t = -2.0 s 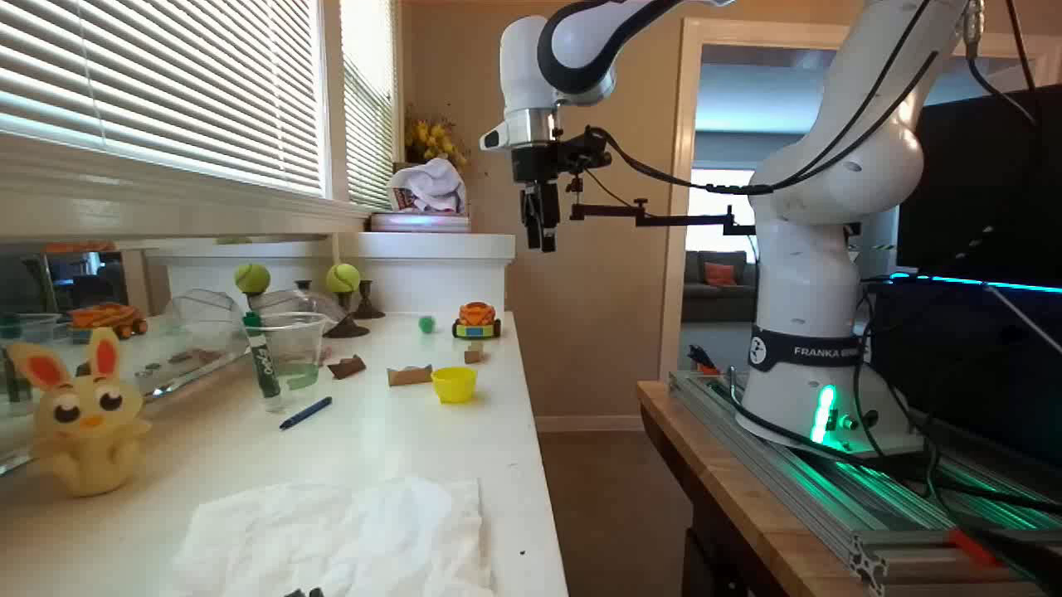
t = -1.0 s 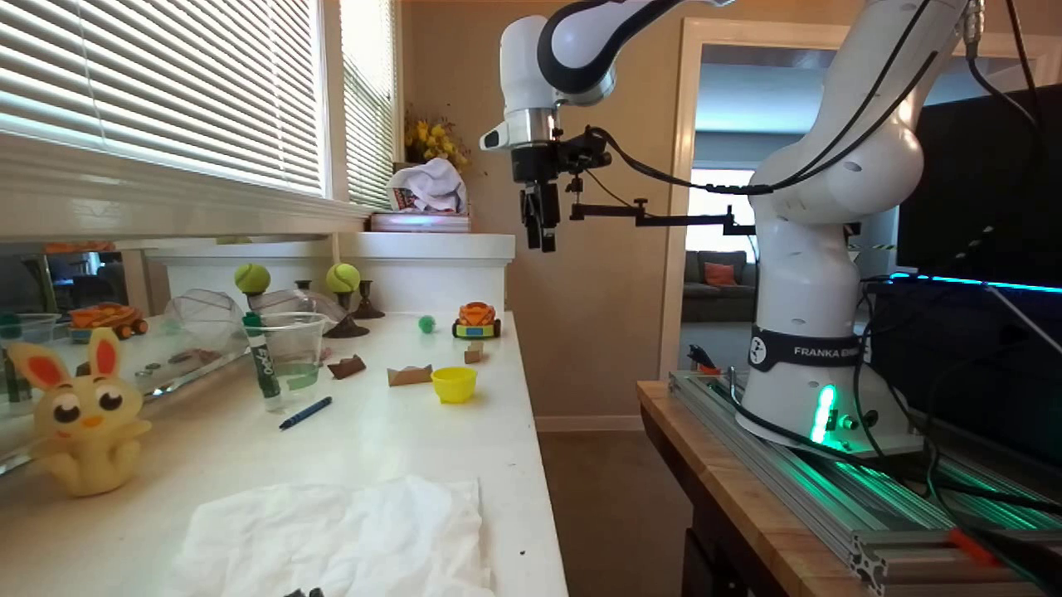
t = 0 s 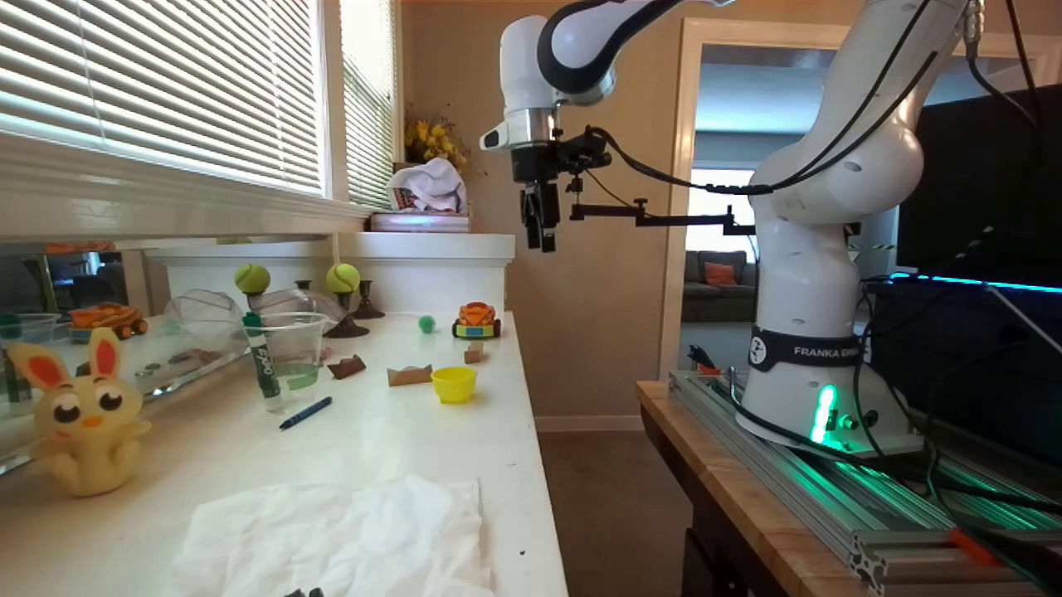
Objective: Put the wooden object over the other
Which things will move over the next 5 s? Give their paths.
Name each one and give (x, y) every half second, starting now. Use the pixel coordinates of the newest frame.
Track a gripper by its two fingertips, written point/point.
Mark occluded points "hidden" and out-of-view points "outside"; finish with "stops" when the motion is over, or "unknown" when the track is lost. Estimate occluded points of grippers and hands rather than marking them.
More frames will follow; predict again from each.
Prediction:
gripper: (534, 248)/(547, 252) (525, 247)/(532, 246) (513, 251)/(518, 252) (502, 276)/(507, 281) (499, 291)/(504, 299) (500, 294)/(505, 302) (495, 302)/(500, 311) (499, 316)/(503, 326) (498, 321)/(498, 334) (485, 324)/(482, 338) (489, 336)/(484, 351)

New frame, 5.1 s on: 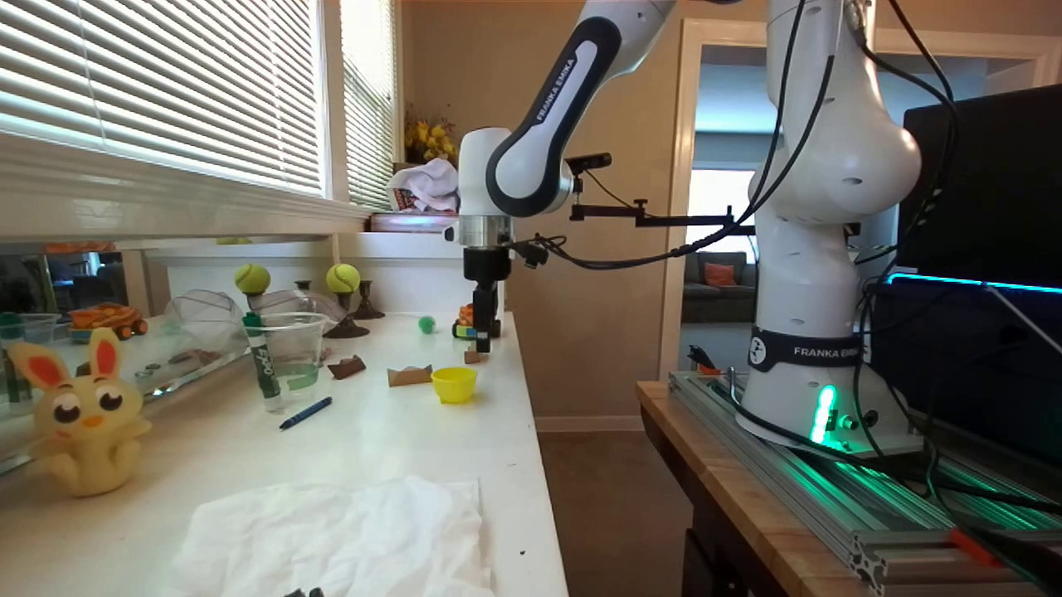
small wooden block: (473, 353) (473, 353) (473, 353) (473, 353) (465, 347) (448, 336) (428, 323) (422, 330) (422, 340) (423, 348) (422, 354)
gripper: (489, 336)/(484, 351) (485, 338)/(476, 352) (481, 342)/(472, 357) (479, 348)/(471, 362) (475, 348)/(467, 361) (449, 320)/(443, 331) (423, 313)/(423, 325) (419, 328)/(426, 343) (423, 340)/(433, 357) (424, 346)/(435, 363) (419, 348)/(429, 366)

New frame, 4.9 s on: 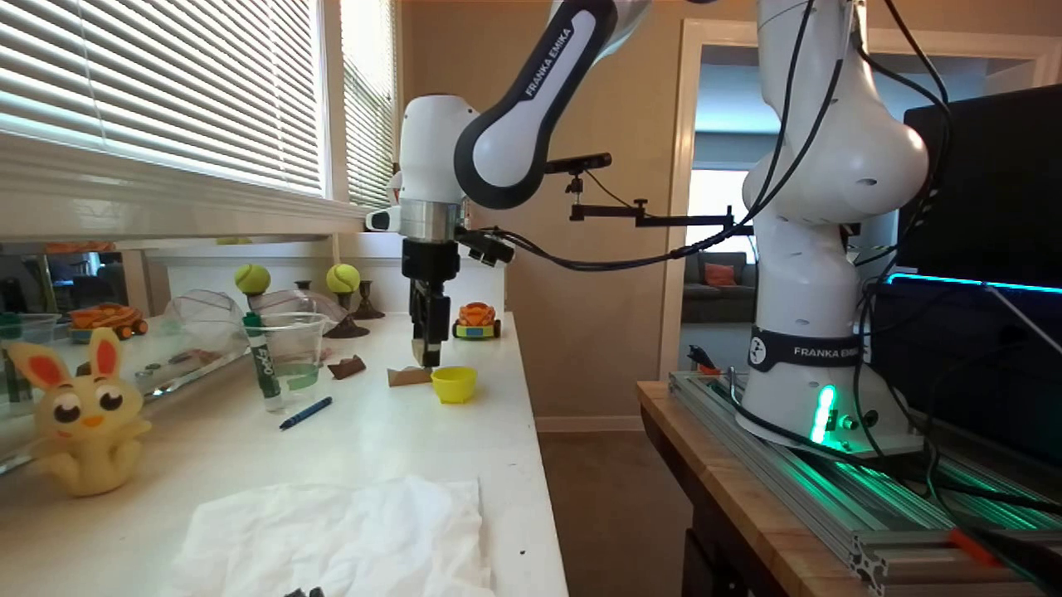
gripper: (421, 348)/(431, 366) (416, 351)/(426, 369) (414, 348)/(425, 369) (417, 332)/(428, 352) (473, 258)/(482, 265) (486, 227)/(489, 227) (493, 223)/(494, 222) stops

